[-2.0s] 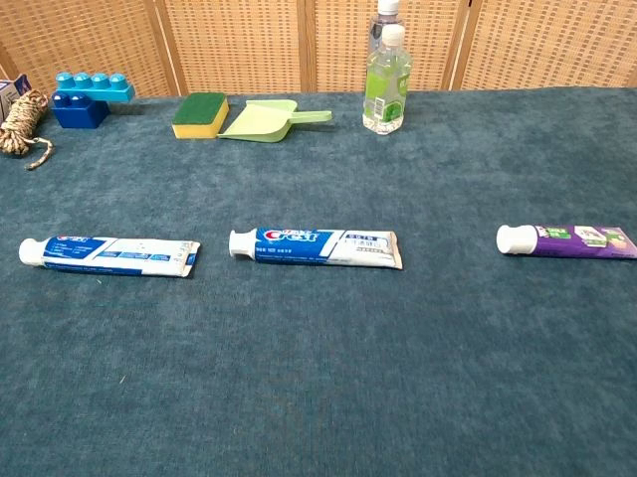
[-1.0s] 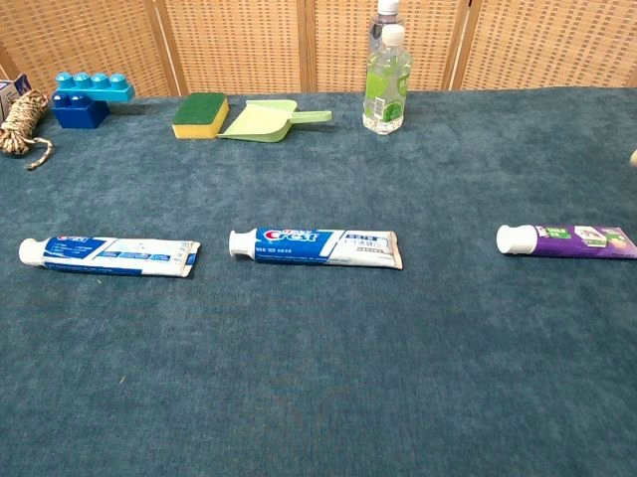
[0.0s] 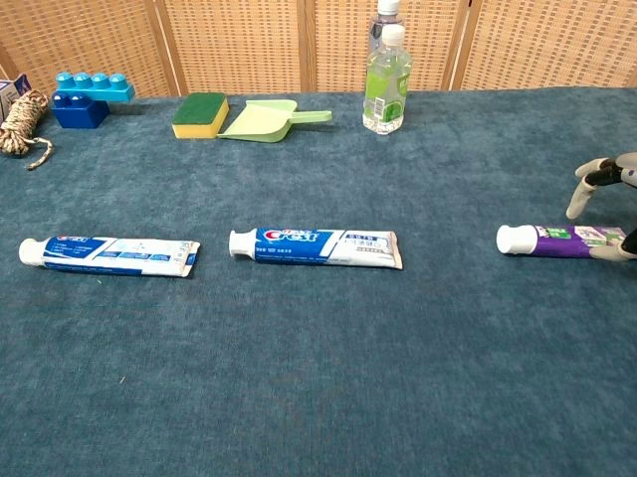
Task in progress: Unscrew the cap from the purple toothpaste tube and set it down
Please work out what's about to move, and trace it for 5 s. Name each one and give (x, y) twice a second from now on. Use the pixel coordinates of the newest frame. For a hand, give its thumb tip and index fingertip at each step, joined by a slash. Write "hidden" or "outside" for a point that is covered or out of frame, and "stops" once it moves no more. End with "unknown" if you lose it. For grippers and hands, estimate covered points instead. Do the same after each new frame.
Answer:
purple toothpaste tube: (567, 241) (568, 242) (560, 240) (548, 232) (557, 178) (574, 162) (537, 186) (486, 203) (429, 212) (416, 207) (425, 195)
left robot hand: outside outside outside outside outside (0, 114)/(24, 62) (139, 134)/(187, 79) (249, 159)/(309, 103) (302, 183)/(369, 122) (318, 181)/(380, 129) (323, 175)/(378, 129)
right robot hand: (590, 252)/(570, 217) (586, 257)/(571, 227) (565, 252)/(558, 226) (545, 238)/(547, 214) (561, 188)/(567, 159) (587, 178)/(587, 142) (546, 199)/(542, 158) (492, 216)/(489, 173) (435, 227)/(433, 183) (422, 221)/(421, 180) (431, 209)/(432, 172)

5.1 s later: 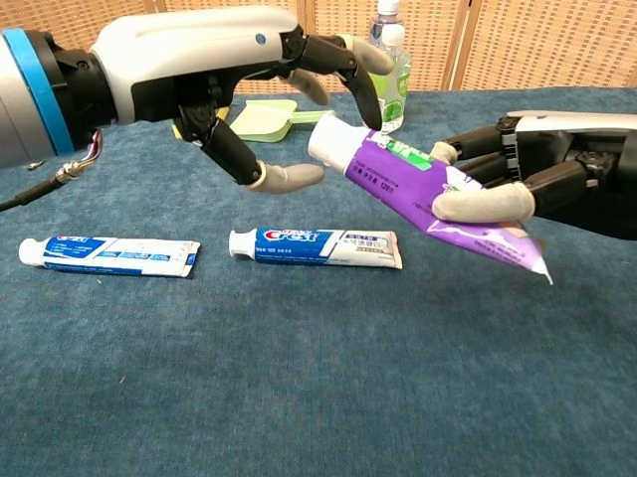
purple toothpaste tube: (427, 192) (443, 192) (451, 191) (456, 198) (460, 198) (469, 191) (473, 178) (475, 168) (476, 157) (472, 160) (456, 139)
left robot hand: (323, 174)/(377, 129) (332, 161)/(383, 118) (333, 162)/(384, 122) (336, 162)/(380, 128) (333, 163)/(371, 134) (326, 164)/(364, 135) (320, 163)/(358, 135) (314, 163)/(351, 136) (308, 163)/(343, 137) (305, 140)/(343, 111) (309, 132)/(362, 80)
right robot hand: (433, 206)/(435, 170) (450, 207)/(447, 169) (460, 205)/(453, 169) (465, 212)/(458, 174) (469, 209)/(462, 173) (479, 191)/(470, 163) (484, 174)/(475, 151) (486, 160)/(480, 143) (487, 149)/(486, 136) (484, 152)/(480, 137) (468, 132)/(467, 120)

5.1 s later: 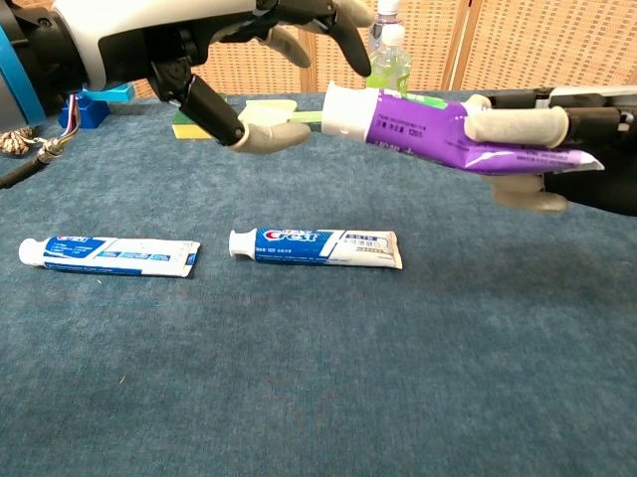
purple toothpaste tube: (452, 133) (444, 125) (436, 132) (435, 133) (443, 122) (455, 114) (469, 99) (470, 88) (473, 114) (492, 155) (499, 189)
left robot hand: (311, 131)/(366, 75) (320, 125)/(377, 62) (321, 125)/(375, 65) (321, 120)/(360, 75) (320, 110)/(346, 65) (309, 103)/(332, 63) (302, 108)/(323, 73) (295, 102)/(325, 62) (227, 49)/(264, 18) (139, 4)/(174, 0) outside
right robot hand: (465, 126)/(465, 116) (456, 119)/(458, 114) (446, 128)/(449, 124) (444, 131)/(447, 128) (456, 117)/(457, 115) (466, 104)/(465, 109) (475, 85)/(471, 96) (475, 73)/(472, 84) (478, 101)/(481, 103) (495, 144)/(504, 133) (510, 162)/(517, 149)

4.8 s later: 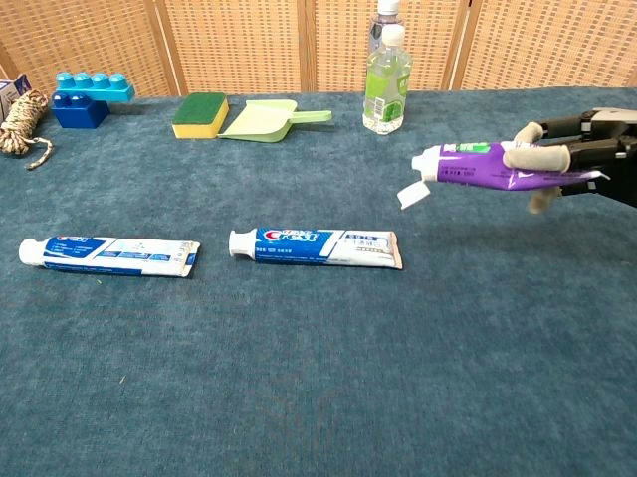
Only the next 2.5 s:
purple toothpaste tube: (501, 167) (496, 223) (495, 245) stops
right robot hand: (503, 158)/(515, 145) (522, 169)/(520, 155) (544, 146)/(536, 130) (588, 169)/(583, 130) outside outside

